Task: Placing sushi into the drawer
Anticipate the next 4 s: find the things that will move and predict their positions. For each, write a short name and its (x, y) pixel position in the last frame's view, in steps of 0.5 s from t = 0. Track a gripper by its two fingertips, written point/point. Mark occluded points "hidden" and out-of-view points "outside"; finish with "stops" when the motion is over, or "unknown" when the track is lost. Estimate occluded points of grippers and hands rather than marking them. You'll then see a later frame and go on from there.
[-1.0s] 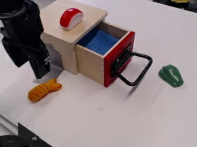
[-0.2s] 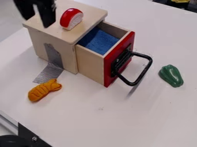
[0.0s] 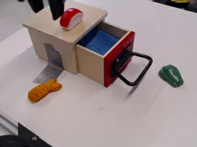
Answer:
red and white sushi toy: (71, 19) (80, 12) (80, 12) (82, 14) (83, 15) (96, 23) (102, 34) (99, 48) (102, 51)
red-fronted wooden drawer with black handle: (104, 54) (104, 54) (104, 54) (104, 54) (104, 54) (104, 54) (104, 54) (106, 54) (108, 56)
black robot gripper: (36, 12)/(55, 20) (49, 20)/(67, 26) (52, 10)/(71, 17) (63, 14)/(79, 20) (74, 18)/(87, 24) (90, 28)/(102, 32) (96, 38)/(108, 44) (92, 49)/(107, 55) (85, 44)/(107, 52)

